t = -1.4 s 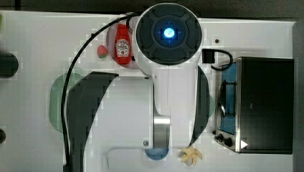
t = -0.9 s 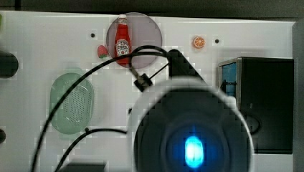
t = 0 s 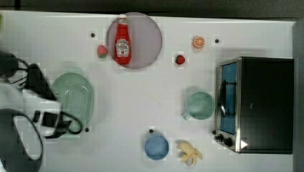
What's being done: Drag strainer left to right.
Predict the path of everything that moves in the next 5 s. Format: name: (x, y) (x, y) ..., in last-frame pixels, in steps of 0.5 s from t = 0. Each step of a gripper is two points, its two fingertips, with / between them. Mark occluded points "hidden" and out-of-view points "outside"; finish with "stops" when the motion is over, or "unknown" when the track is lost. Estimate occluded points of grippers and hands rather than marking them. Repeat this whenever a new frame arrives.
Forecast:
green oval strainer: (72, 103) (72, 103) (72, 103) (73, 102) (74, 101) (80, 103) (93, 103) (117, 103) (138, 104) (150, 103) (155, 103)
gripper: (60, 122)/(45, 95) (45, 121)/(38, 95) (58, 120)/(58, 99) (83, 108)/(85, 89) (88, 107)/(90, 88) (89, 112)/(90, 93) (108, 111)/(109, 92) (131, 109)/(131, 90) (152, 111)/(152, 92) (163, 110)/(162, 91) (175, 110)/(172, 91)

